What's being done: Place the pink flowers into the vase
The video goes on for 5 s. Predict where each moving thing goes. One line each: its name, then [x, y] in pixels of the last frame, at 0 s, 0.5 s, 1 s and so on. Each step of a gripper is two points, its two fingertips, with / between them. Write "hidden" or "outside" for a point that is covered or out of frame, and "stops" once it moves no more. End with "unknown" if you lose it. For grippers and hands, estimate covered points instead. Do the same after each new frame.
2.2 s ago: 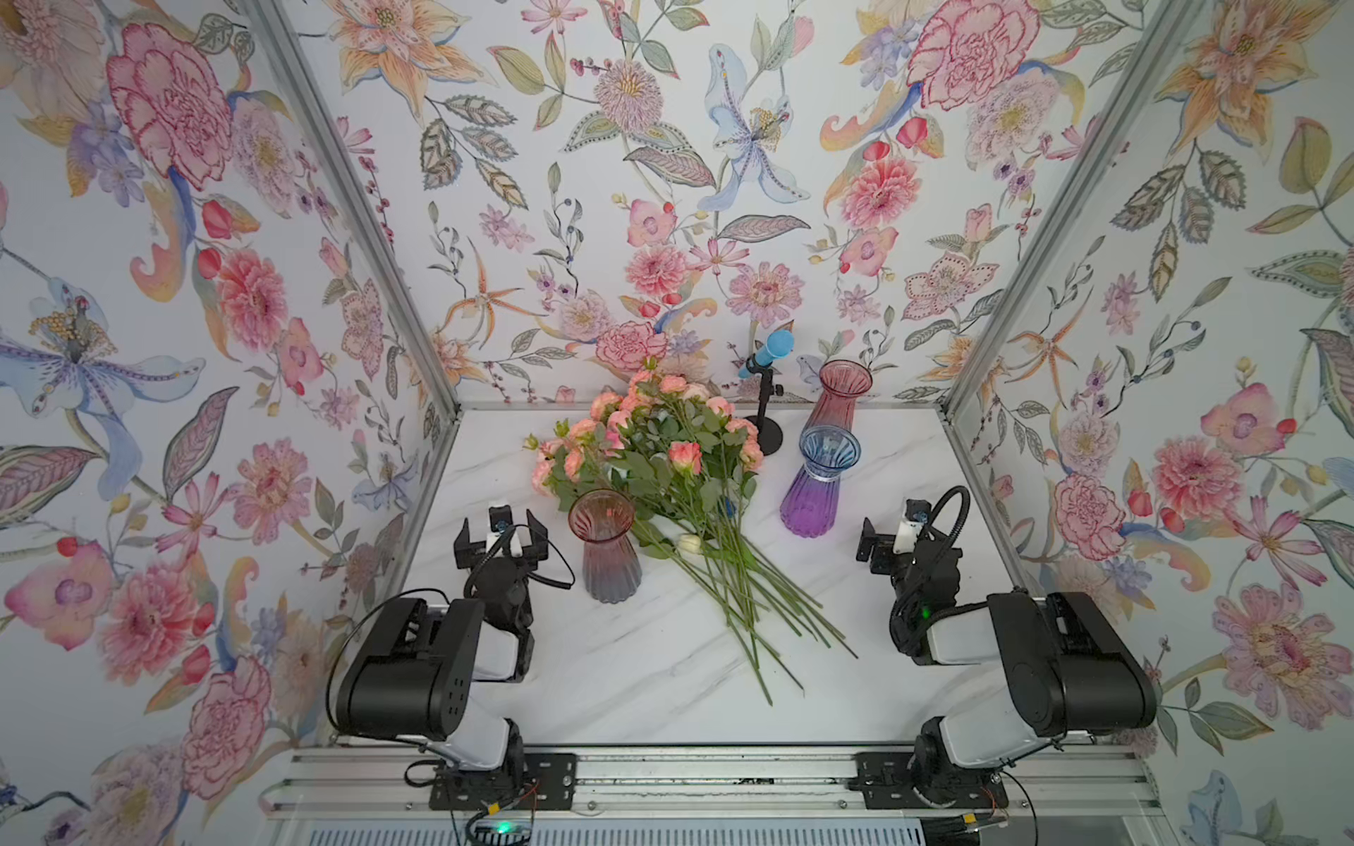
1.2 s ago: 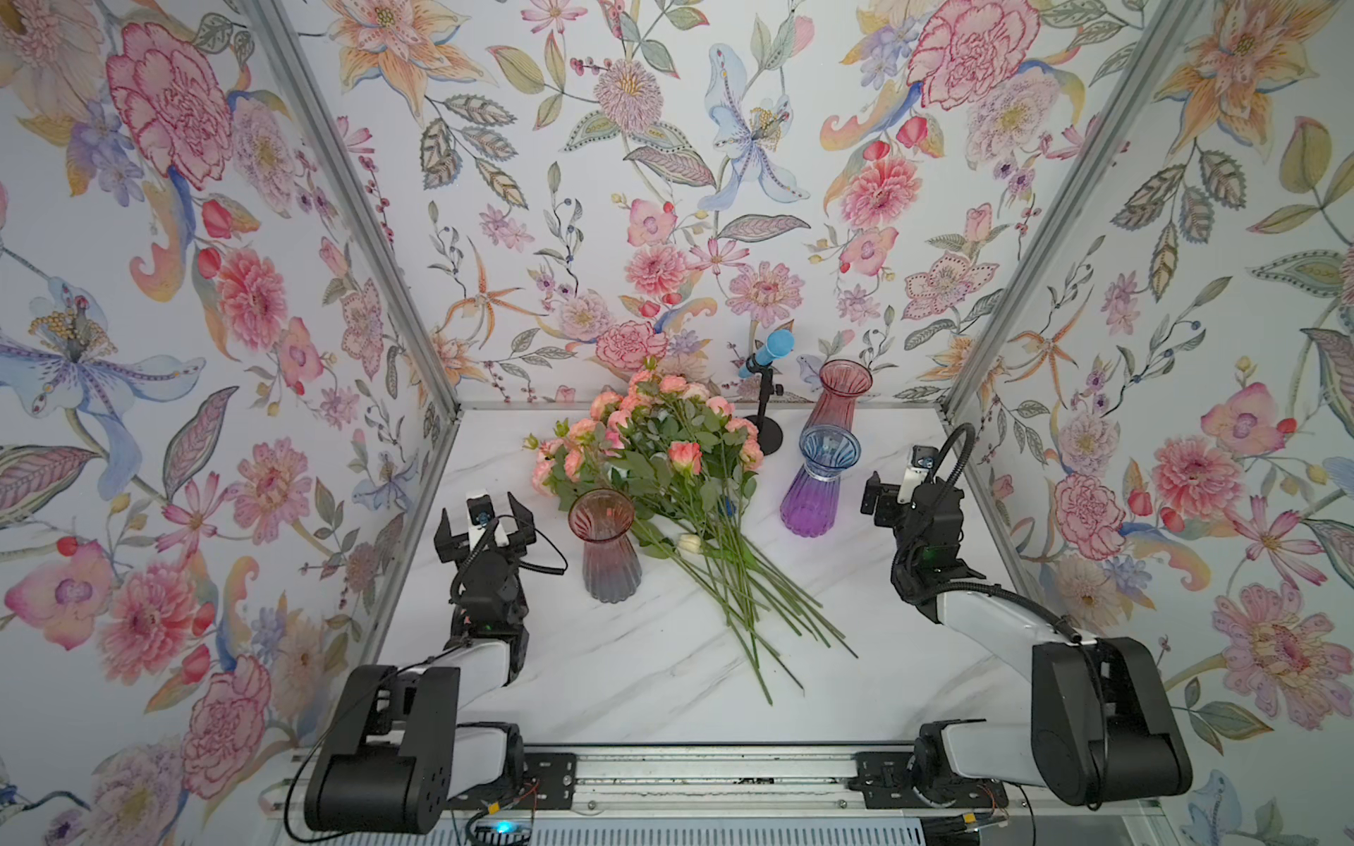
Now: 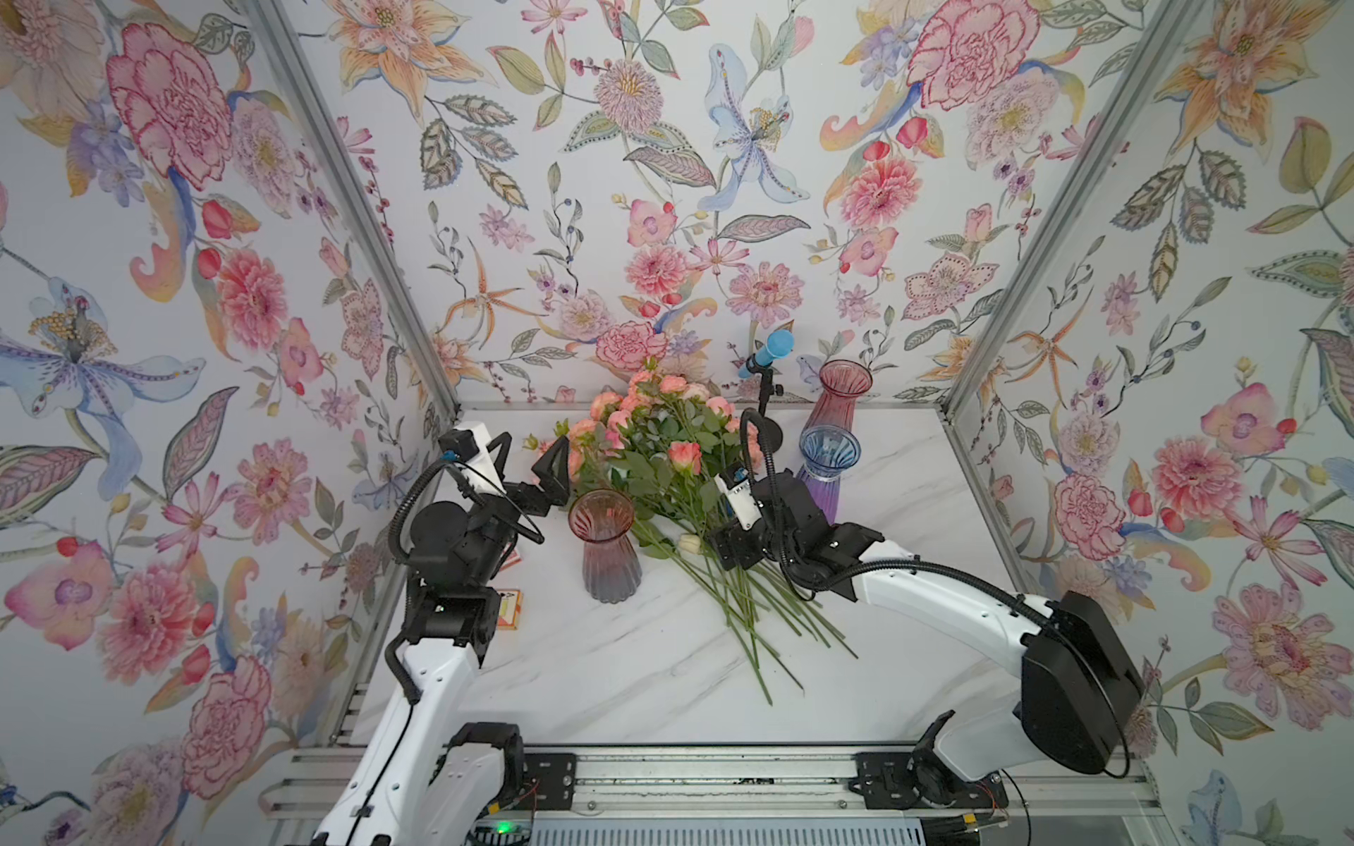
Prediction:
coral pink rose with long stem: [713, 541] [714, 541] [713, 532] [702, 485] [692, 438] [687, 415] [682, 421] [681, 423] [686, 418] [690, 414] [694, 409]
robot's left gripper: [515, 437]/[567, 440] [520, 447]/[571, 447] [519, 447]/[571, 446] [521, 441]/[572, 438] [570, 413]/[614, 415] [626, 398]/[660, 402] [655, 393]/[680, 396] [673, 386]/[682, 387] [689, 384]/[689, 384] [682, 378]/[683, 378] [689, 367]/[690, 367]
robot's right gripper: [708, 536]/[747, 510] [694, 540]/[714, 529] [700, 546]/[706, 543] [699, 525]/[702, 524] [690, 452]/[692, 451] [679, 431]/[682, 430] [674, 438]/[676, 437] [673, 446]/[675, 445] [675, 440]/[679, 438] [681, 443]/[720, 424] [684, 448]/[729, 424]

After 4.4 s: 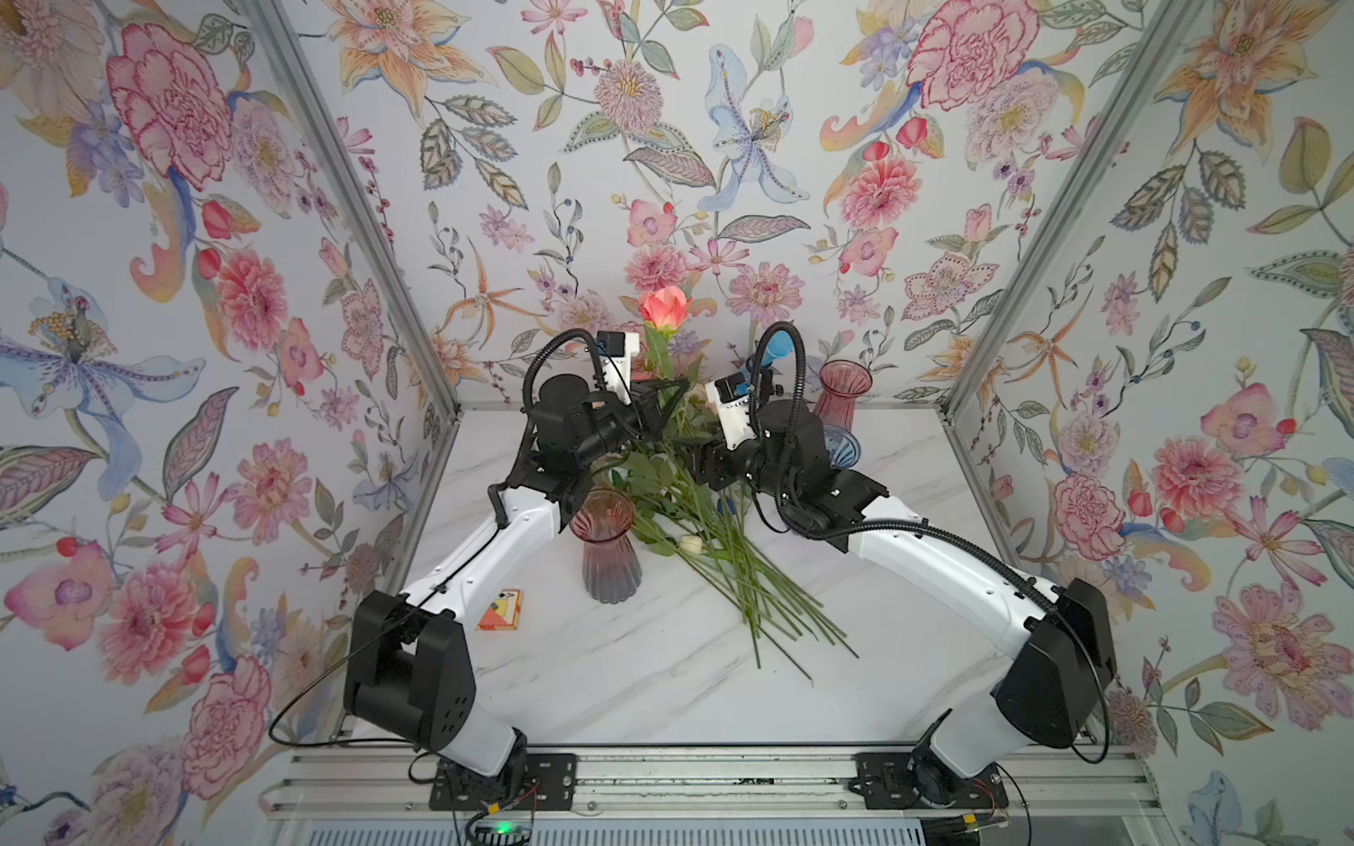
coral pink rose with long stem: [690, 415] [693, 410] [697, 406] [700, 402] [809, 316] [918, 231] [965, 204] [911, 278] [891, 312] stops
robot's left gripper: [688, 383]/[689, 383] [681, 364]/[681, 364] [700, 371]/[701, 371] [701, 372]/[701, 372] [669, 360]/[719, 378] [631, 379]/[685, 395] [625, 375]/[681, 394] [623, 375]/[679, 394] [619, 393]/[675, 409] [609, 399]/[665, 414] [590, 425]/[646, 437]
robot's right gripper: [674, 443]/[705, 427] [689, 446]/[736, 421] [680, 433]/[704, 419] [682, 424]/[687, 421] [727, 397]/[729, 396] [851, 288]/[853, 288] [916, 245]/[918, 245] [887, 305]/[889, 305] [864, 341]/[871, 341] [844, 339]/[886, 345] [835, 338]/[885, 342]

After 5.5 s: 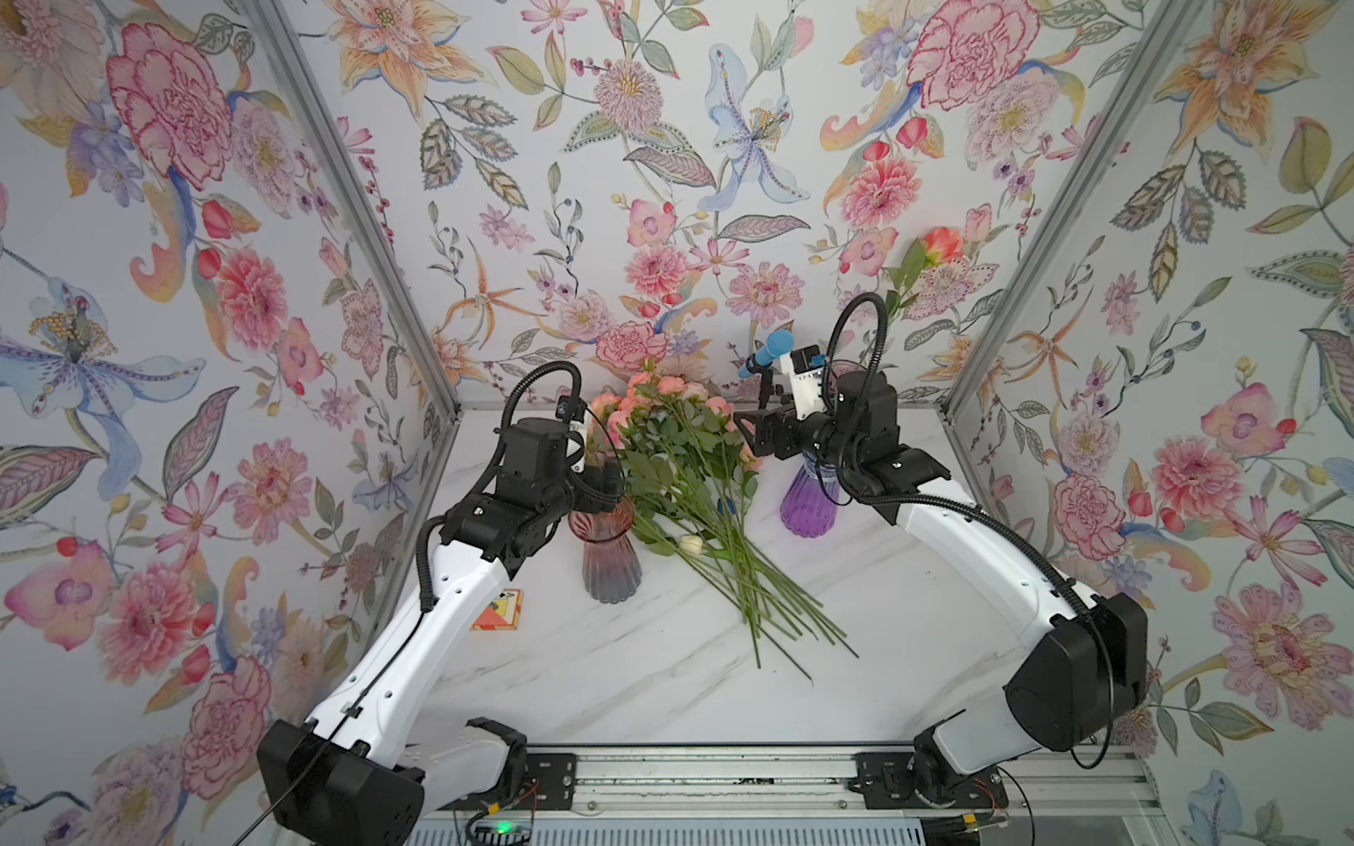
pink and grey ribbed glass vase: [605, 546] [605, 546] [605, 546] [608, 542] [607, 533] [590, 524] [568, 508] [539, 484] [523, 470] [518, 458] [514, 451]
robot's left gripper: [571, 462]/[619, 469] [579, 489]/[614, 495] [575, 504]/[604, 510] [586, 513]/[600, 516] [603, 509]/[611, 511] [592, 505]/[598, 505] [547, 488]/[552, 486] [503, 463]/[507, 460] [497, 450]/[501, 447] [486, 436]/[490, 432] [485, 432]/[489, 428]
robot's right gripper: [737, 414]/[782, 399] [719, 458]/[760, 439] [716, 466]/[756, 445] [716, 469]/[756, 449] [716, 469]/[756, 448] [713, 471]/[753, 450] [703, 476]/[741, 455] [693, 477]/[730, 458] [670, 483]/[704, 463] [658, 486]/[692, 464] [634, 493]/[667, 468]

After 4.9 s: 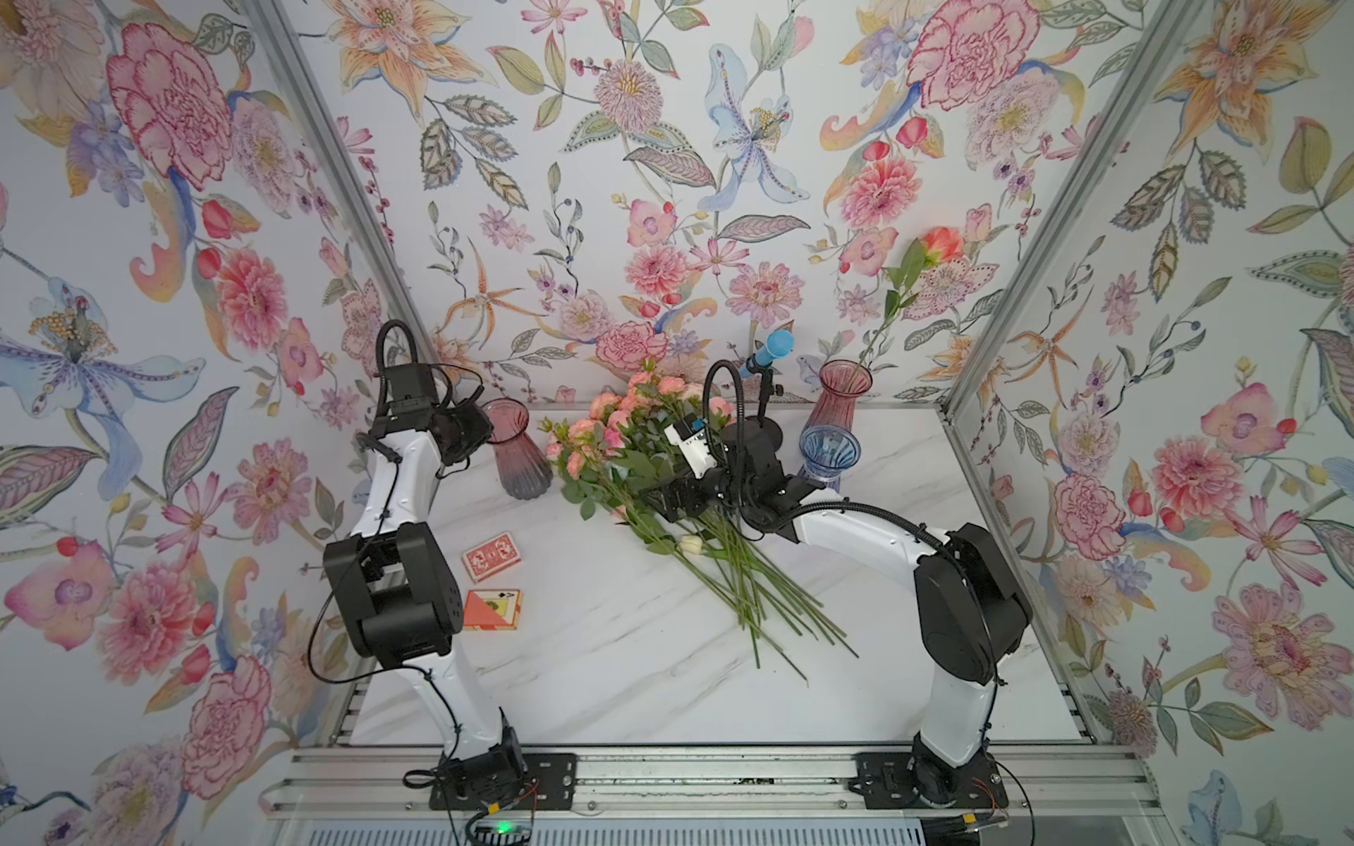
pink and grey ribbed glass vase: [514, 448] [514, 460] [514, 472] [515, 473] [518, 477] [524, 485] stops
robot's left gripper: [485, 432]/[489, 428] [485, 439]/[489, 436] [488, 456]/[491, 453] [488, 457]/[492, 454] [491, 457]/[494, 454] [498, 461]/[502, 458] [505, 475]/[508, 472] [506, 480]/[510, 477] [501, 469]/[510, 461] [482, 467]/[508, 450] [440, 465]/[490, 438]
robot's right gripper: [639, 495]/[673, 471] [601, 491]/[633, 463] [580, 494]/[613, 464] [562, 487]/[595, 461] [530, 445]/[566, 429] [512, 459]/[549, 443] [520, 468]/[558, 454] stops

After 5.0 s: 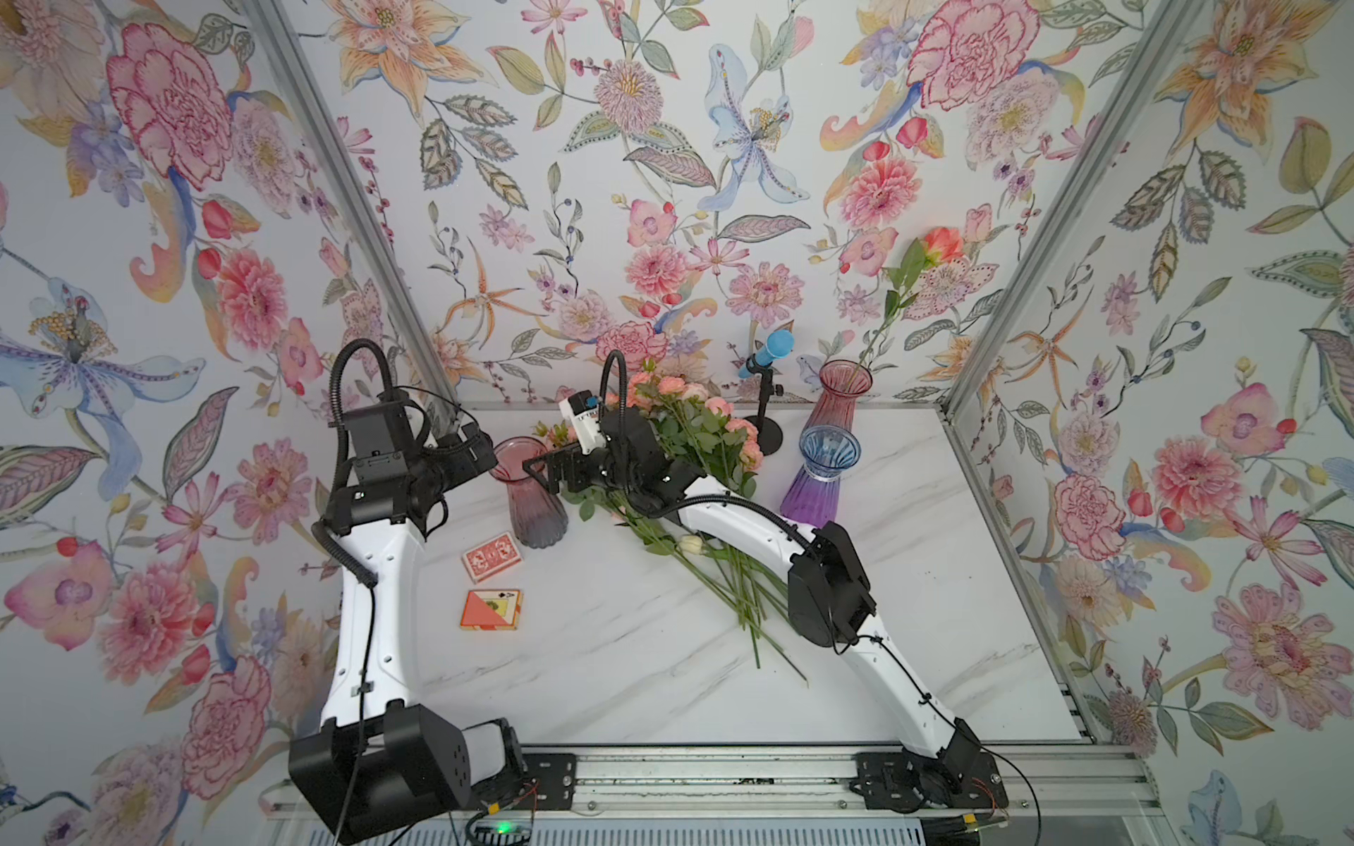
pink and grey ribbed glass vase: [529, 491] [527, 491] [527, 491] [527, 491] [527, 491] [527, 491] [527, 489] [529, 483] [529, 470] [526, 456] [523, 450]
robot's left gripper: [441, 467]/[491, 440] [461, 539]/[510, 511] [500, 579]/[541, 549] [509, 564]/[550, 538] [514, 560]/[556, 537] [516, 555]/[558, 533] [519, 540]/[559, 517] [522, 532]/[560, 509] [521, 518]/[559, 494] [518, 499]/[555, 475] [515, 493]/[551, 469]
robot's right gripper: [522, 465]/[560, 450] [530, 443]/[569, 426] [585, 441]/[624, 427] [638, 468]/[676, 453] [650, 484]/[684, 466] [645, 512]/[677, 488] stops

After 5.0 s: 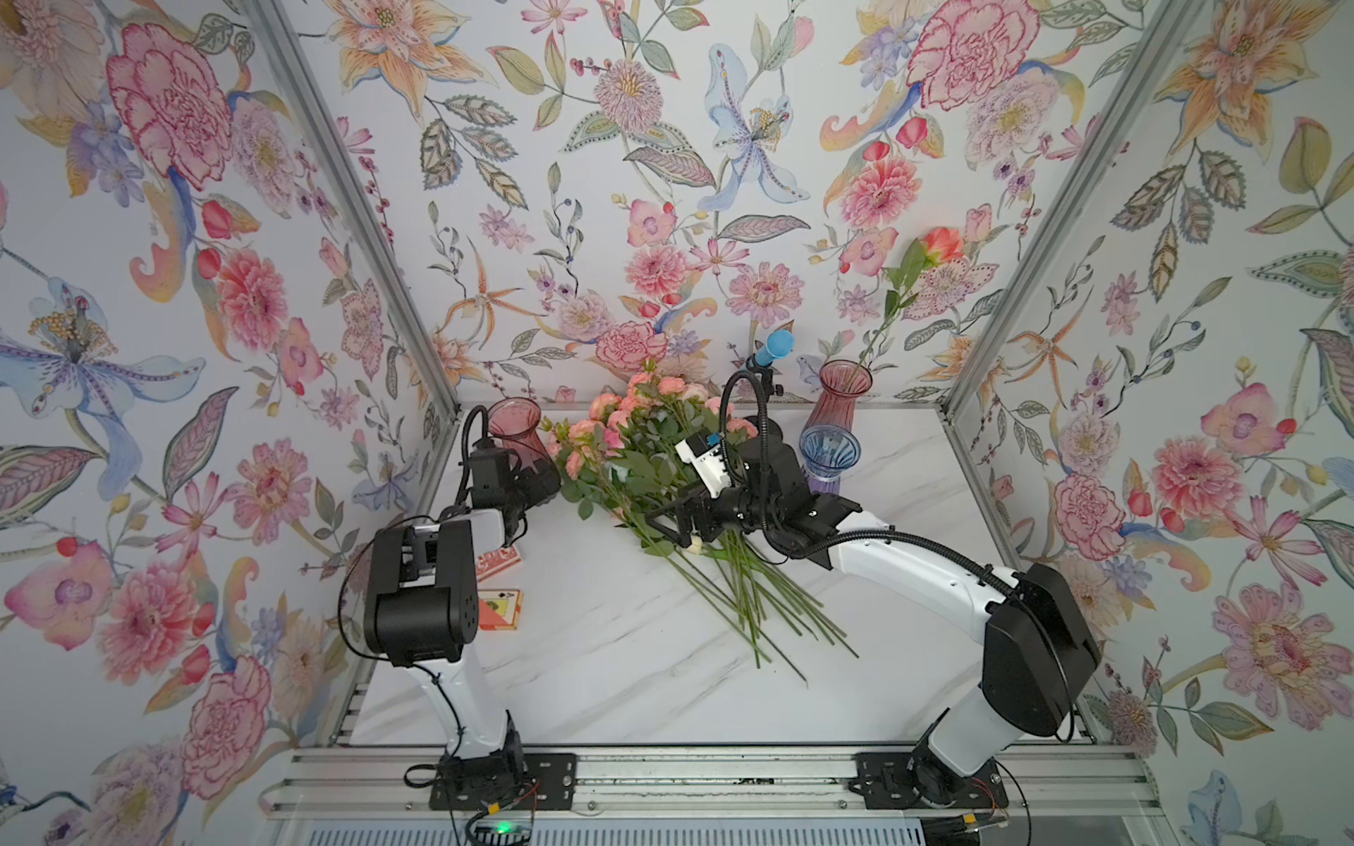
pale pink flower with bud and leafy stem: [630, 525] [630, 525] [630, 525] [630, 525] [630, 525] [630, 525] [630, 525] [637, 523] [647, 504] [647, 470] [644, 433]
robot's left gripper: [515, 493]/[551, 469] [512, 502]/[549, 478] [586, 521]/[625, 506] [626, 547]/[655, 528] [636, 537]/[657, 521] [642, 532]/[659, 519] [647, 526]/[658, 518] [652, 525]/[653, 524] [650, 512]/[651, 512] [652, 464]/[653, 463] [649, 425]/[650, 425]
robot's right gripper: [646, 519]/[678, 495] [648, 524]/[681, 500] [688, 522]/[726, 500] [718, 547]/[759, 520] [723, 552]/[764, 525] [723, 552]/[764, 524] [720, 554]/[761, 527] [718, 554]/[758, 526] [708, 565]/[747, 535] [690, 542]/[730, 512] [662, 510]/[705, 480]

